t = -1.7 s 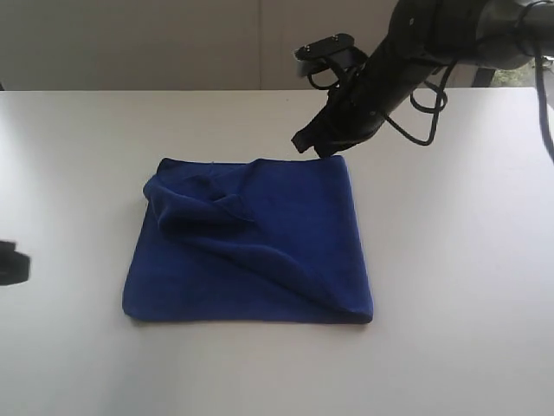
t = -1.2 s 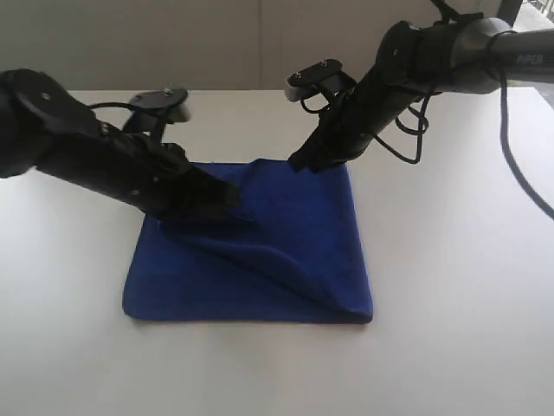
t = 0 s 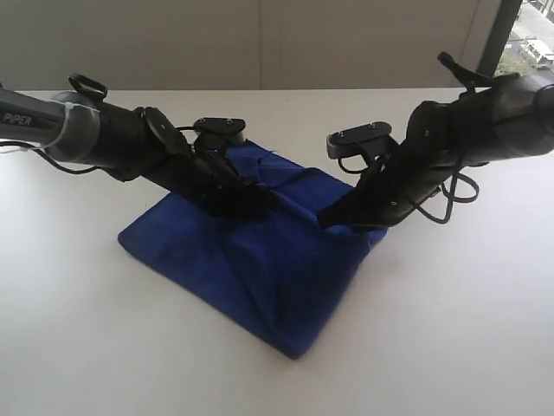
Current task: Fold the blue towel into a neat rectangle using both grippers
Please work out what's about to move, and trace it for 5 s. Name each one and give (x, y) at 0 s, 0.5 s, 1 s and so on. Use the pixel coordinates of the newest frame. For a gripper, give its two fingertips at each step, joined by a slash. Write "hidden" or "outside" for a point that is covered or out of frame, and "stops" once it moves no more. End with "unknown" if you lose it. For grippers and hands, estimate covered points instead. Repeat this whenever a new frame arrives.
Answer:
blue towel: (258, 241) (262, 243) (266, 245) (268, 248) (267, 251) (267, 251) (268, 248) (267, 244) (267, 244) (269, 243) (281, 237)
robot's left gripper: (258, 214)/(260, 214) (285, 233)/(287, 234) (267, 282)/(270, 282) (241, 288)/(243, 289) (257, 224)/(259, 224) (240, 242)/(242, 242) (236, 236)/(238, 237) (228, 228)/(231, 229) (230, 203)/(233, 203) (227, 230)/(229, 230) (242, 218)/(244, 219)
robot's right gripper: (354, 226)/(354, 226) (341, 192)/(341, 192) (343, 210)/(343, 210) (362, 233)/(362, 233) (342, 184)/(342, 184) (340, 222)/(341, 222) (353, 239)/(353, 239) (353, 246)/(353, 246) (342, 212)/(342, 212) (342, 230)/(342, 230) (369, 229)/(369, 229)

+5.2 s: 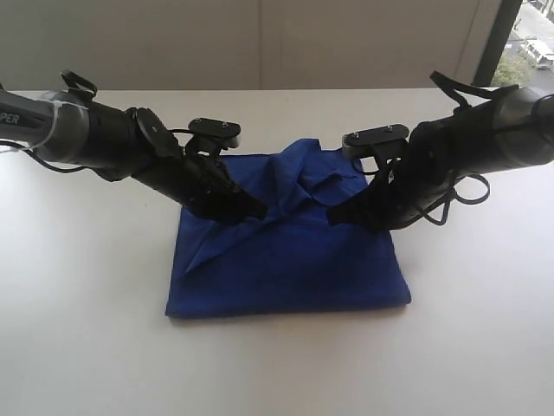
robot's left gripper: (243, 217)/(246, 217) (259, 177)/(261, 177) (277, 184)/(285, 185) (268, 199)/(297, 203) (275, 201)/(305, 202) (290, 203)/(300, 204) (273, 154)/(277, 154) (244, 142)/(247, 142) (205, 174)/(208, 175) (192, 177)/(195, 178) (191, 179)/(194, 181)
robot's right gripper: (370, 229)/(370, 229) (375, 196)/(375, 196) (370, 166)/(370, 166) (373, 174)/(373, 174) (375, 173)/(375, 173) (375, 173)/(375, 173) (394, 155)/(394, 155) (352, 158)/(372, 165) (338, 159)/(359, 166) (324, 175)/(346, 178) (334, 169)/(336, 169)

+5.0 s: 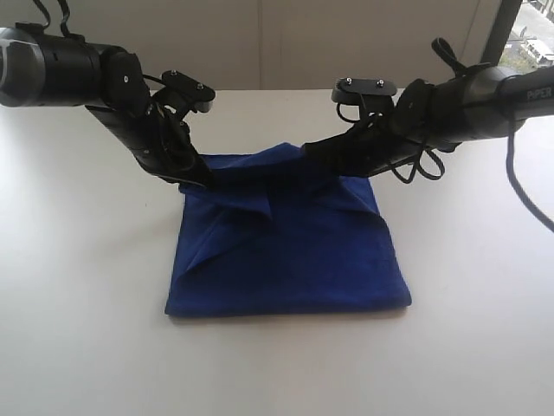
blue towel: (286, 234) (285, 225) (287, 210) (288, 210) (292, 213) (292, 219) (291, 226) (289, 234) (284, 240) (286, 226) (287, 212)
robot's left gripper: (191, 179)/(194, 181) (182, 150)/(185, 152) (168, 142)/(172, 144) (124, 139)/(128, 143) (120, 145)/(124, 150) (109, 118)/(113, 123) (107, 95)/(112, 99) (85, 108)/(90, 113) (108, 123)/(113, 128) (113, 88)/(117, 92) (137, 66)/(141, 68)
robot's right gripper: (334, 169)/(336, 169) (343, 132)/(344, 132) (393, 105)/(394, 104) (449, 100)/(450, 99) (475, 131)/(476, 129) (500, 127)/(501, 125) (491, 128)/(492, 127) (471, 148)/(472, 147) (452, 107)/(453, 106) (418, 110)/(419, 109) (423, 74)/(424, 73)

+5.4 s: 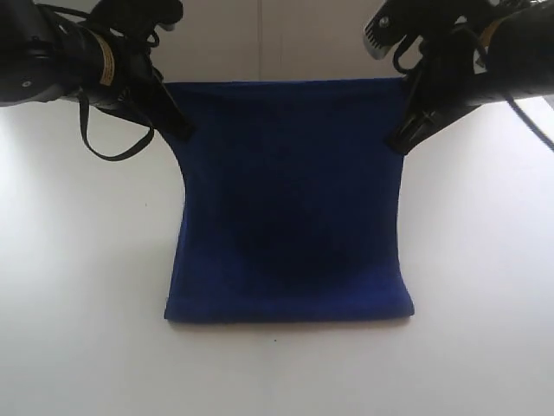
blue towel: (288, 201) (282, 194) (281, 197) (278, 203) (257, 208) (243, 225) (245, 227) (246, 228) (248, 228) (248, 228) (251, 232)
robot's left gripper: (153, 86)/(157, 88) (139, 90)/(143, 93) (145, 87)/(149, 89) (149, 93)/(153, 95) (79, 56)/(84, 58) (138, 109)/(142, 112) (125, 120)/(176, 149) (97, 142)/(100, 144) (93, 190)/(97, 192) (102, 198)/(105, 199) (102, 199)/(106, 200)
robot's right gripper: (415, 83)/(416, 82) (398, 89)/(399, 88) (400, 90)/(401, 89) (391, 94)/(392, 93) (484, 46)/(484, 46) (457, 104)/(457, 104) (389, 170)/(404, 164) (354, 212)/(369, 207) (353, 239)/(368, 234) (360, 246)/(362, 245) (370, 254)/(371, 254)

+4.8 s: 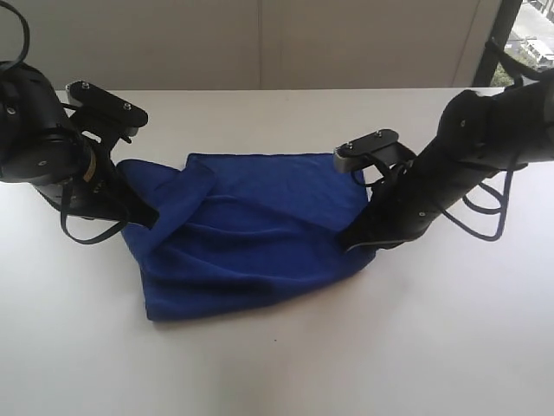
blue towel: (248, 229) (255, 237) (255, 237) (255, 237) (255, 237) (255, 237) (255, 237) (256, 237) (257, 234) (264, 241) (269, 243)
robot's left gripper: (102, 198)/(105, 199) (102, 200)/(106, 201) (166, 134)/(170, 135) (198, 142)/(201, 142) (197, 145)/(214, 149) (199, 156)/(222, 161) (204, 165)/(226, 169) (219, 169)/(222, 169) (204, 121)/(207, 122) (207, 296)/(208, 299) (197, 331)/(199, 335)
robot's right gripper: (363, 245)/(363, 245) (371, 273)/(383, 265) (361, 270)/(390, 256) (361, 265)/(390, 251) (361, 264)/(389, 249) (361, 263)/(389, 249) (361, 263)/(389, 249) (361, 263)/(389, 249) (360, 261)/(389, 246) (356, 241)/(384, 227) (279, 172)/(303, 157)

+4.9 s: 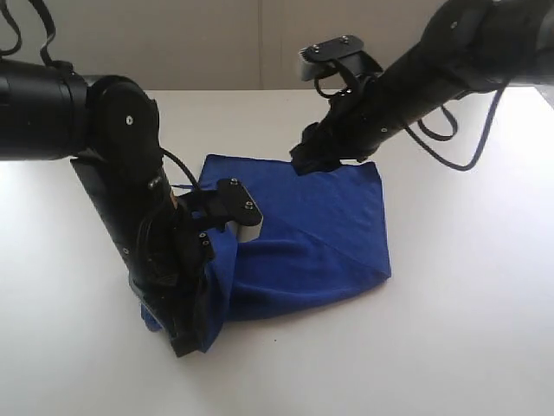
robot's left gripper: (196, 330)/(198, 334) (178, 330)/(179, 334) (132, 300)/(132, 304) (124, 288)/(124, 292) (133, 282)/(133, 286) (158, 264)/(159, 268) stops
robot's right gripper: (295, 170)/(321, 157) (236, 174)/(257, 157) (217, 191)/(232, 169) (202, 192)/(217, 171) (215, 199)/(216, 199) (266, 209)/(267, 209) (282, 259)/(298, 236) (284, 262)/(288, 233) (272, 271)/(275, 247) (275, 259)/(276, 247) (273, 240)/(275, 233)

